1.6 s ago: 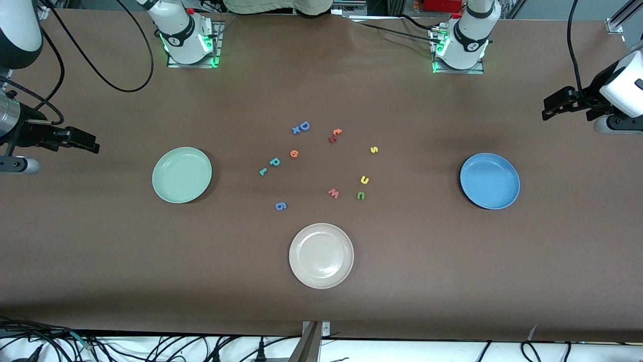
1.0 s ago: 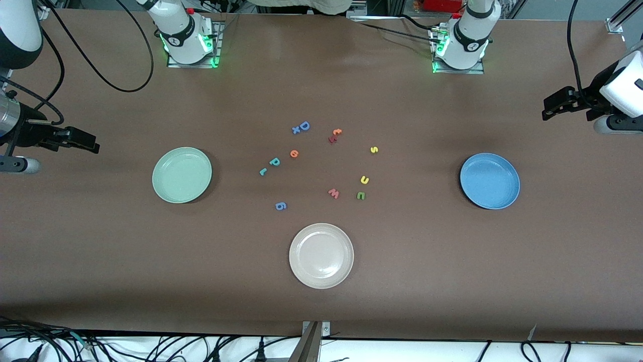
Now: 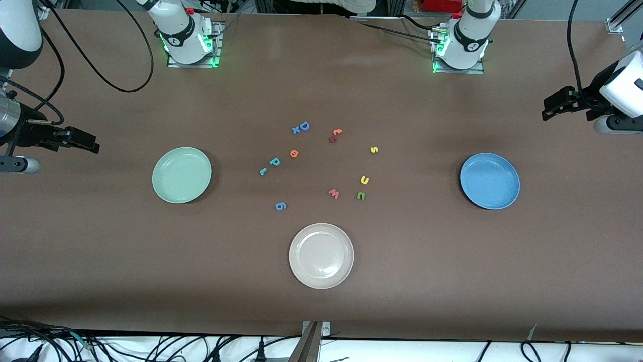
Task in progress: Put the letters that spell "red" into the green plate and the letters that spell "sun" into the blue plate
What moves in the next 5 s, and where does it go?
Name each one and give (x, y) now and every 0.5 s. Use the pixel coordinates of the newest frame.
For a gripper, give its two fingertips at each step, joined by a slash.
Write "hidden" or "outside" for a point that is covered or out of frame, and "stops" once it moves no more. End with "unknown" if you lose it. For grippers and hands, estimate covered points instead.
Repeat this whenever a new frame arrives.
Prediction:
robot's left gripper: (544, 116)/(585, 117) (544, 116)/(585, 117) (544, 116)/(585, 117) (544, 116)/(585, 117) (544, 116)/(585, 117) (543, 117)/(584, 118) (532, 119)/(571, 121) (497, 126)/(534, 129) (443, 136)/(479, 136) (386, 144)/(418, 142) (361, 139)/(389, 136)
robot's right gripper: (60, 148)/(97, 150) (60, 148)/(97, 150) (61, 148)/(97, 150) (62, 148)/(99, 150) (63, 148)/(99, 150) (63, 148)/(99, 150) (66, 148)/(103, 150) (107, 145)/(141, 154) (161, 144)/(191, 159) (207, 139)/(232, 157) (232, 142)/(253, 158)

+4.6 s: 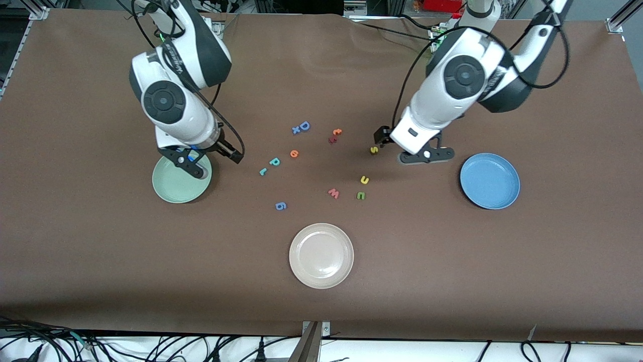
robot's left gripper: (381, 143)/(412, 141) (360, 138)/(387, 136) (362, 136)/(387, 133) (364, 147)/(387, 141) (361, 148)/(384, 142) (363, 149)/(380, 144) (367, 150)/(377, 147) (369, 149)/(376, 148) (368, 151)/(375, 149) (374, 162)/(381, 160) (403, 170)/(411, 168)
robot's right gripper: (211, 139)/(235, 157) (233, 142)/(254, 158) (247, 150)/(265, 166) (246, 156)/(264, 171) (248, 160)/(265, 174) (253, 163)/(269, 177) (257, 166)/(269, 177) (262, 171)/(265, 174) (259, 171)/(262, 174) (215, 169)/(220, 172) (157, 173)/(162, 175)

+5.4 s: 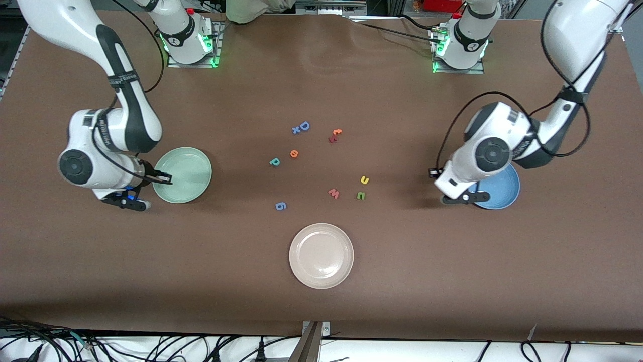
robot's left gripper: (440, 175)/(449, 175) (468, 179)/(477, 179) (482, 182)/(492, 183) (459, 181)/(487, 183) (397, 178)/(425, 182) (361, 175)/(387, 183) (354, 170)/(378, 180) (354, 172)/(377, 182) (353, 173)/(375, 183) (355, 176)/(372, 182) (356, 177)/(367, 180)
robot's right gripper: (163, 176)/(168, 177) (172, 172)/(179, 174) (167, 167)/(191, 175) (223, 152)/(245, 167) (257, 150)/(277, 164) (265, 150)/(283, 164) (269, 152)/(284, 165) (267, 157)/(279, 167) (269, 157)/(280, 166) (273, 160)/(278, 164) (267, 160)/(272, 165)

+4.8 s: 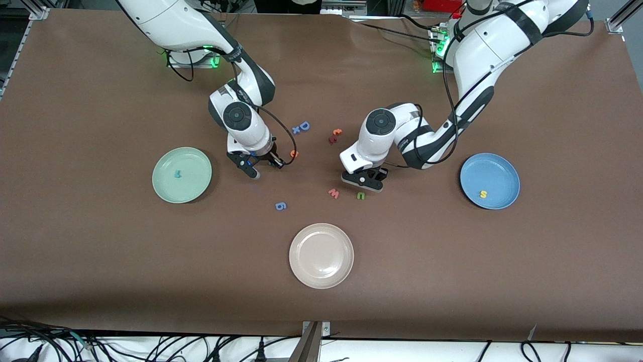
robot's left gripper: (355, 176)/(368, 180) (357, 177)/(366, 179) (358, 177)/(365, 179) (363, 182)/(371, 183) (389, 183)/(396, 184) (444, 181)/(452, 184) (482, 171)/(489, 174) (479, 168)/(493, 174) (467, 169)/(493, 179) (421, 184)/(448, 191) (365, 182)/(392, 186)
robot's right gripper: (273, 160)/(278, 164) (240, 161)/(246, 166) (181, 166)/(188, 169) (180, 165)/(187, 167) (173, 162)/(193, 170) (217, 149)/(241, 162) (268, 146)/(290, 158) (279, 150)/(300, 159) (282, 150)/(302, 158) (284, 151)/(301, 159) (286, 152)/(300, 159)

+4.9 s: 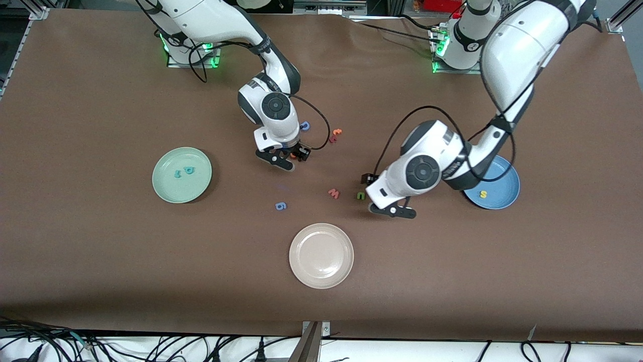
orange letter e: (294, 154) (294, 154) hidden hidden hidden hidden hidden hidden (178, 162) stops
robot's left gripper: (369, 182)/(396, 187) (351, 181)/(377, 185) (348, 187)/(374, 189) (345, 188)/(370, 190) (347, 188)/(369, 190) (350, 191)/(369, 192) (353, 192)/(366, 193) (356, 193)/(364, 193) (356, 194)/(364, 194) (389, 199)/(396, 199) (446, 184)/(454, 186)
robot's right gripper: (286, 152)/(300, 159) (288, 152)/(300, 158) (292, 154)/(299, 157) (277, 157)/(284, 160) (226, 156)/(234, 159) (180, 158)/(189, 160) (171, 159)/(179, 160) (164, 160)/(184, 162) (134, 155)/(164, 158) (96, 135)/(133, 140) (80, 132)/(119, 138)

